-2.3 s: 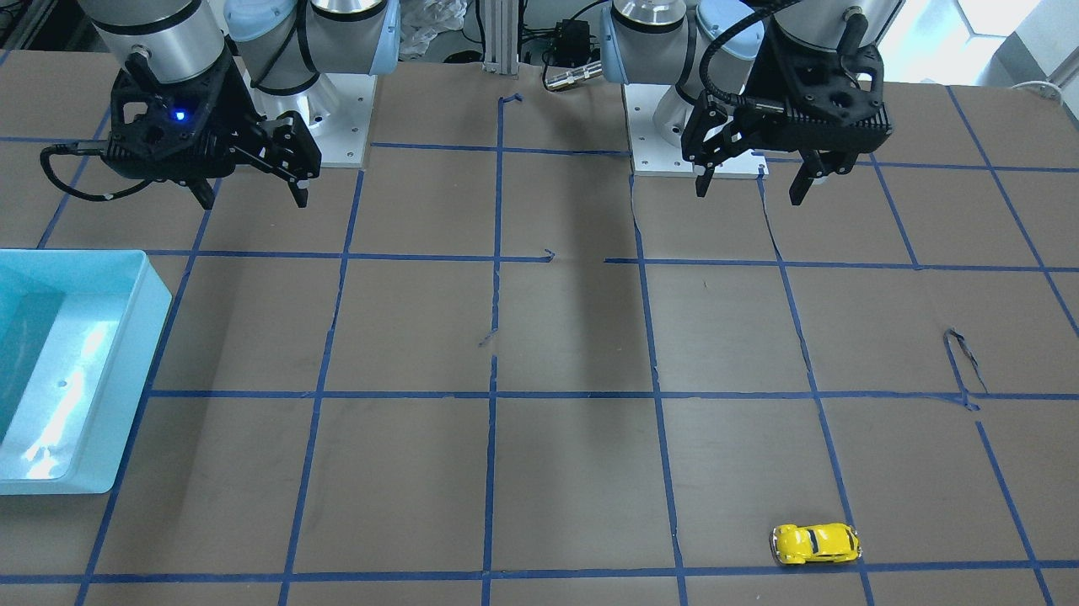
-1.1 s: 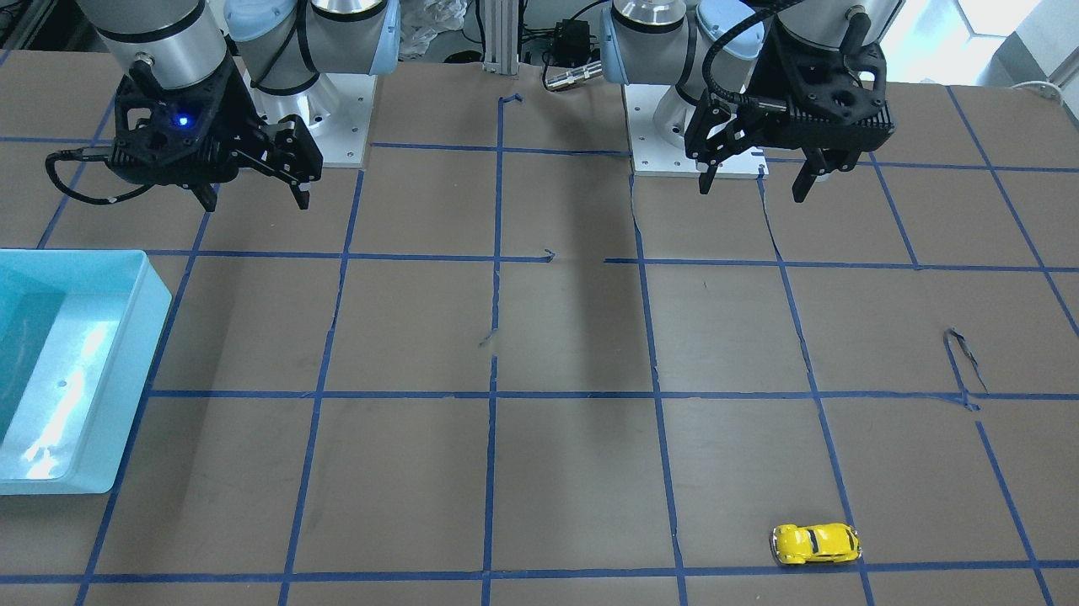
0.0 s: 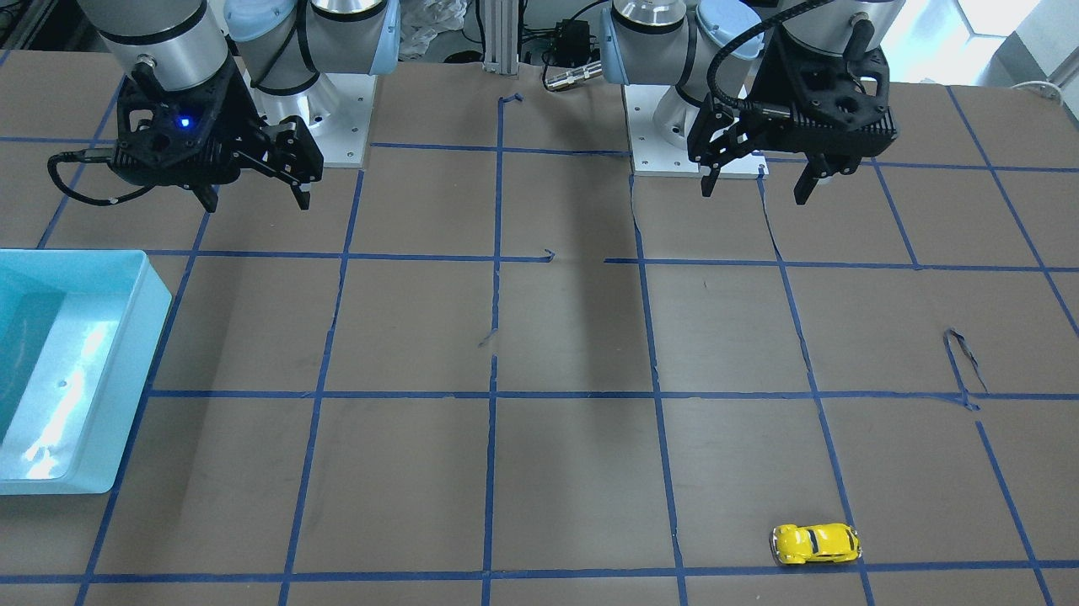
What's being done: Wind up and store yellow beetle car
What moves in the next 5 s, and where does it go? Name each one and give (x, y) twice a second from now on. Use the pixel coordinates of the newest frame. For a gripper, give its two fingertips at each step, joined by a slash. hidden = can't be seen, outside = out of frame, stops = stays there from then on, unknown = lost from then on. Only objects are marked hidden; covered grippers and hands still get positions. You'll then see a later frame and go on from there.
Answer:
robot's left gripper: (792, 199)/(708, 191) (793, 199)/(709, 192) (793, 200)/(709, 192) (794, 200)/(710, 193) (793, 201)/(709, 193) (797, 207)/(712, 198) (806, 273)/(728, 245) (835, 388)/(782, 331) (846, 490)/(818, 420) (852, 557)/(831, 484) (836, 577)/(818, 505)

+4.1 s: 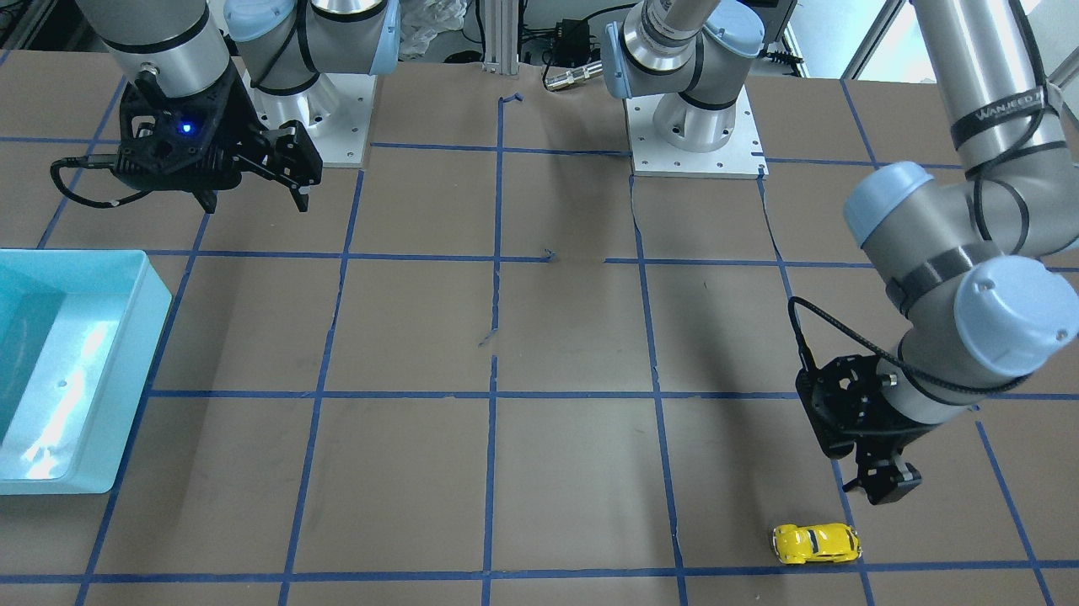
yellow beetle toy car: (816, 544) (816, 544) (816, 544) (816, 543) (815, 542) (815, 540) (816, 541) (818, 542) (823, 541) (835, 539) (846, 537)
robot's left gripper: (850, 514)/(825, 442) (849, 569)/(829, 495) (833, 576)/(816, 505) (829, 568)/(813, 502) (823, 555)/(814, 516) (822, 552)/(814, 520) (827, 555)/(819, 523) (826, 556)/(819, 523) (827, 555)/(820, 523) (841, 552)/(834, 521) (854, 550)/(848, 519)

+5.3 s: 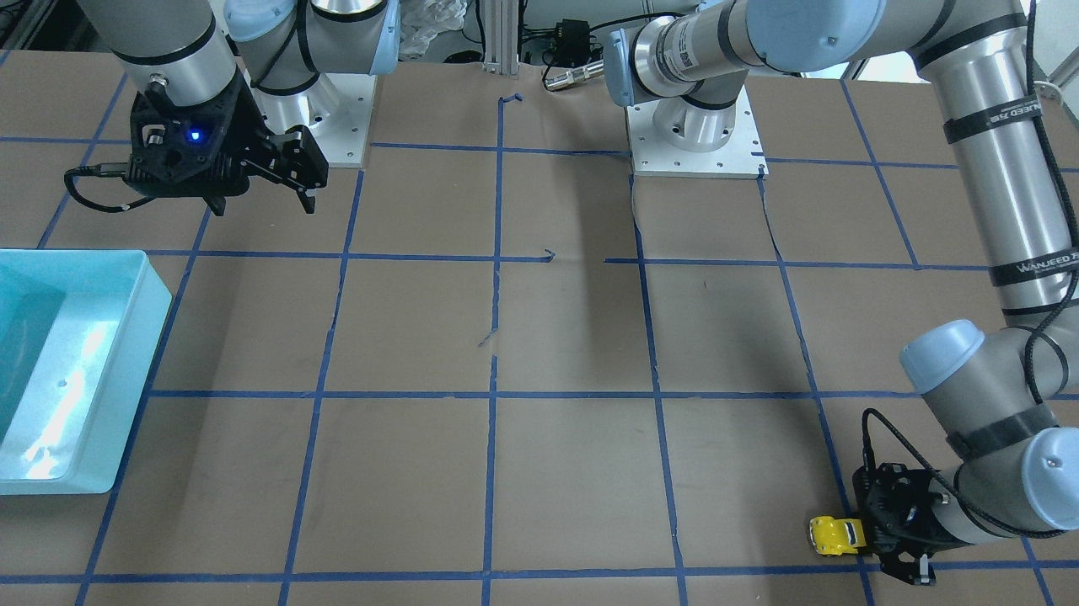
yellow beetle toy car: (853, 535) (859, 534) (863, 533) (866, 531) (870, 530) (875, 530) (879, 529) (884, 529) (885, 529) stops
robot's left gripper: (861, 549)/(855, 518) (866, 547)/(859, 515) (867, 545)/(860, 514) (872, 545)/(865, 514) (875, 544)/(867, 513) (882, 543)/(874, 512) (886, 543)/(878, 512) (887, 543)/(880, 513) (887, 543)/(880, 512) (893, 542)/(885, 511) (900, 539)/(892, 509)

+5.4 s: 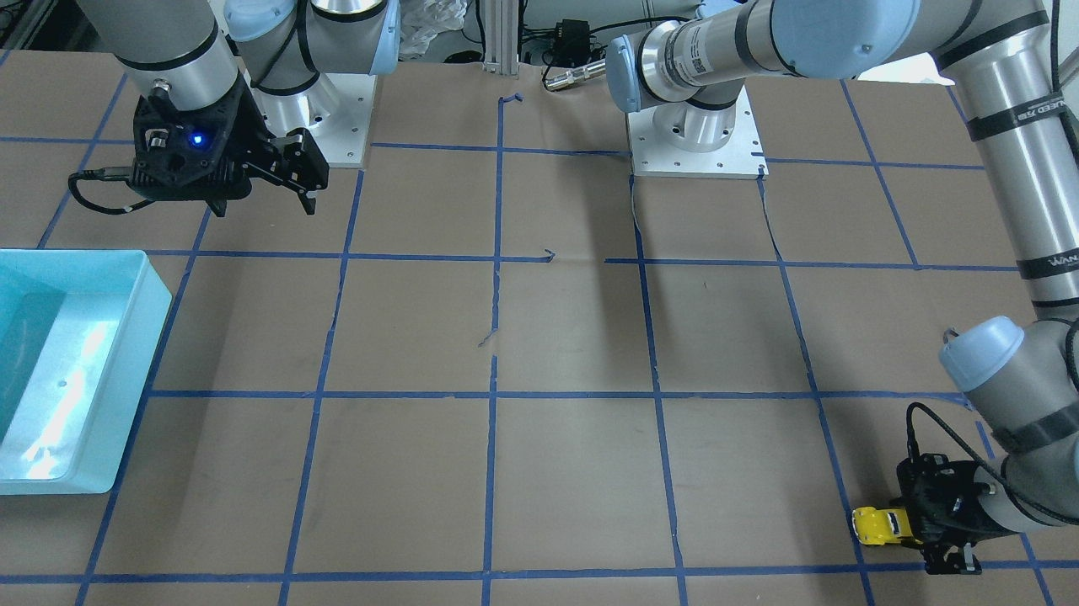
yellow beetle toy car: (897, 525) (752, 525) (608, 524) (471, 524) (381, 524) (353, 524) (334, 524) stops
robot's left gripper: (901, 540)/(893, 509) (913, 558)/(896, 494) (913, 557)/(895, 493) (913, 557)/(895, 493) (919, 557)/(898, 492) (904, 530)/(870, 465) (883, 459)/(822, 400) (818, 343)/(746, 304) (815, 242)/(736, 216) (843, 203)/(758, 184) (826, 184)/(742, 183)
robot's right gripper: (309, 209)/(227, 211) (309, 209)/(227, 211) (310, 211)/(228, 212) (307, 226)/(227, 228) (293, 242)/(210, 243) (287, 309)/(200, 323) (292, 386)/(214, 428) (317, 437)/(259, 495) (336, 449)/(292, 511) (345, 472)/(311, 539) (348, 484)/(318, 552)

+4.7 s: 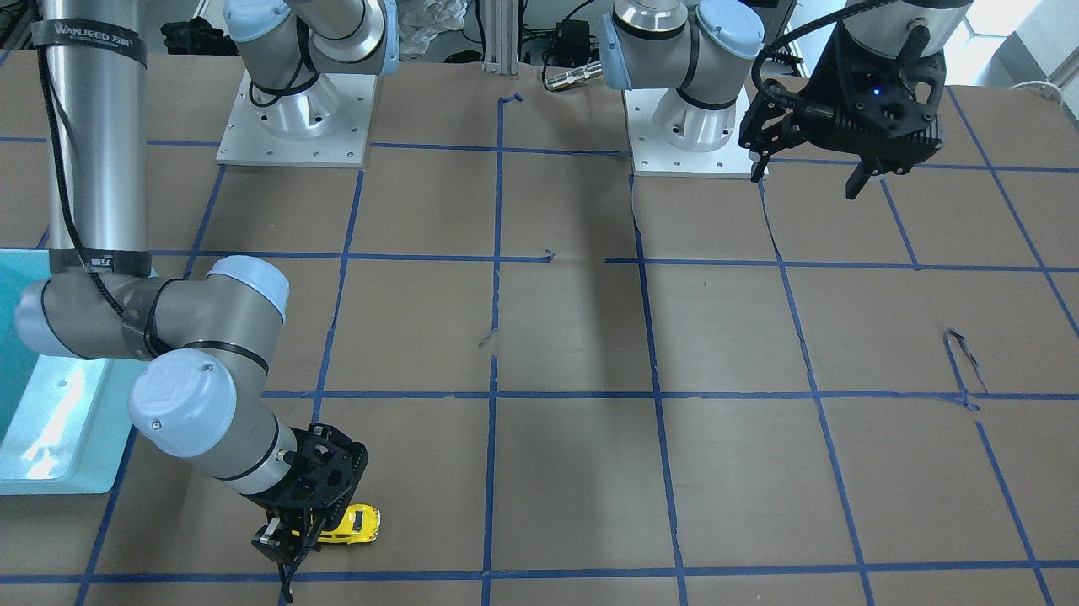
yellow beetle toy car: (334, 524) (333, 526) (327, 520) (309, 491) (245, 451) (145, 405) (45, 358) (28, 355) (44, 368) (60, 382) (62, 384)
robot's left gripper: (842, 192)/(756, 178) (808, 185)/(728, 194) (810, 200)/(732, 217) (816, 208)/(737, 223) (819, 214)/(733, 216) (811, 218)/(726, 218) stops
robot's right gripper: (347, 476)/(316, 544) (349, 492)/(321, 559) (346, 506)/(329, 549) (336, 487)/(322, 522) (238, 426)/(217, 462) (55, 357)/(33, 395) (8, 328)/outside (47, 354)/(37, 384) (60, 359)/(48, 396) (22, 327)/outside outside

